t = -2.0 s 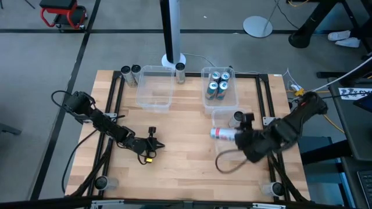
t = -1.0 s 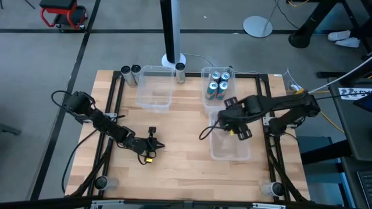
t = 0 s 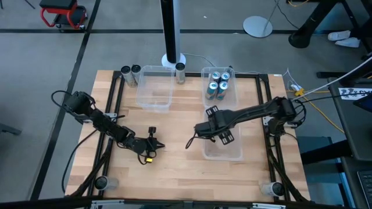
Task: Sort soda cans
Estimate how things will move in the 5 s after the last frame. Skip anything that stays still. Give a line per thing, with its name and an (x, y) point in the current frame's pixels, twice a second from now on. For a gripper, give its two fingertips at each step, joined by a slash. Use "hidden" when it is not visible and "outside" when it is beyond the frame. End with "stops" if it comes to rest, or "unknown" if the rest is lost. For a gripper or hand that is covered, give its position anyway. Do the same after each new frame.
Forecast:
clear plastic bin: (223, 134) (220, 134) (218, 133) (216, 132) (214, 132) stops
robot's left gripper: (165, 146)/(165, 146) (165, 146)/(165, 146) (165, 146)/(165, 146) (165, 146)/(165, 146) (165, 146)/(165, 146) (165, 146)/(165, 146) (165, 146)/(165, 146) (166, 145)/(166, 146) (168, 138)/(167, 147) (138, 116)/(140, 128) (126, 121)/(128, 132)
robot's right gripper: (222, 129)/(216, 119) (218, 129)/(213, 119) (216, 129)/(211, 119) (213, 127)/(208, 117) (212, 126)/(207, 116) (212, 126)/(205, 113) (213, 122)/(207, 108) (219, 129)/(214, 116) (221, 136)/(220, 127) (216, 127)/(219, 120) (212, 118)/(215, 111)

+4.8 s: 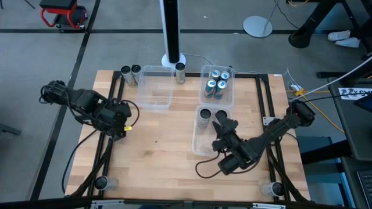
robot's left gripper: (126, 118)/(129, 129) (123, 127)/(124, 137) (125, 124)/(125, 134) (116, 128)/(115, 138) (113, 129)/(112, 140) (114, 129)/(114, 139) (115, 127)/(115, 139) (114, 126)/(114, 140) (115, 126)/(111, 140) (113, 128)/(111, 137) (123, 128)/(123, 138)

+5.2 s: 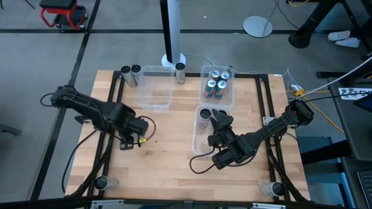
robot's left gripper: (131, 131)/(131, 140) (143, 139)/(142, 148) (151, 140)/(149, 150) (154, 139)/(152, 150) (152, 136)/(150, 148) (154, 128)/(153, 141) (158, 132)/(156, 145) (155, 134)/(153, 147) (160, 136)/(157, 150) (157, 131)/(155, 148) (153, 131)/(150, 147)

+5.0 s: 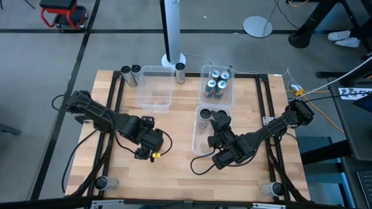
silver can with dark top: hidden hidden hidden hidden (184, 124) (198, 124) (207, 127) (210, 129) (210, 132) stops
robot's left gripper: (153, 131)/(150, 147) (156, 134)/(153, 150) (157, 135)/(155, 149) (164, 132)/(162, 143) (179, 109)/(178, 121) (195, 116)/(193, 127) (207, 118)/(205, 128) (210, 121)/(208, 130) (211, 124)/(208, 134) (213, 123)/(210, 134) (215, 123)/(211, 135)
robot's right gripper: (211, 119)/(211, 111) (211, 119)/(211, 111) (211, 119)/(211, 111) (211, 121)/(211, 114) (213, 115)/(214, 108) (218, 106)/(221, 98) (218, 105)/(221, 96) (218, 106)/(220, 98) (216, 108)/(217, 100) stops

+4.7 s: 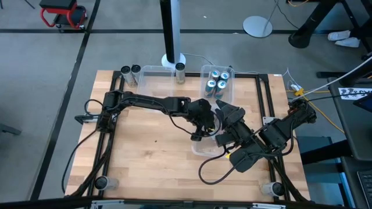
robot's left gripper: (214, 124)/(211, 134) (215, 123)/(211, 136) (214, 122)/(211, 136) (215, 123)/(211, 136) (214, 123)/(210, 136) (214, 123)/(210, 136) (213, 122)/(209, 135) (207, 113)/(203, 128) (174, 107)/(171, 122) (170, 121)/(166, 135) (174, 128)/(170, 141)
robot's right gripper: (216, 109)/(217, 101) (216, 109)/(216, 101) (216, 109)/(216, 101) (214, 114)/(212, 106) (223, 125)/(219, 117) (227, 134)/(221, 126) (228, 134)/(223, 124) (226, 137)/(222, 126) (220, 142)/(215, 131) (211, 142)/(208, 127) (210, 144)/(210, 129)

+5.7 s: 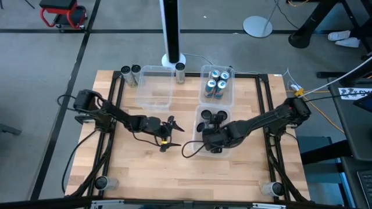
silver can with dark top: (206, 131) hidden hidden hidden (209, 145) (208, 144) (206, 143) (204, 142) stops
robot's left gripper: (185, 132)/(182, 145) (194, 134)/(191, 147) (194, 134)/(191, 147) (191, 134)/(188, 147) (182, 137)/(177, 151) stops
robot's right gripper: (209, 138)/(209, 124) (205, 142)/(204, 128) (203, 141)/(202, 132) (204, 141)/(202, 131) (211, 142)/(209, 133) (202, 142)/(200, 133) (199, 145)/(198, 135) (200, 143)/(200, 133) (200, 145)/(199, 131) (198, 145)/(197, 131) (197, 144)/(196, 134)

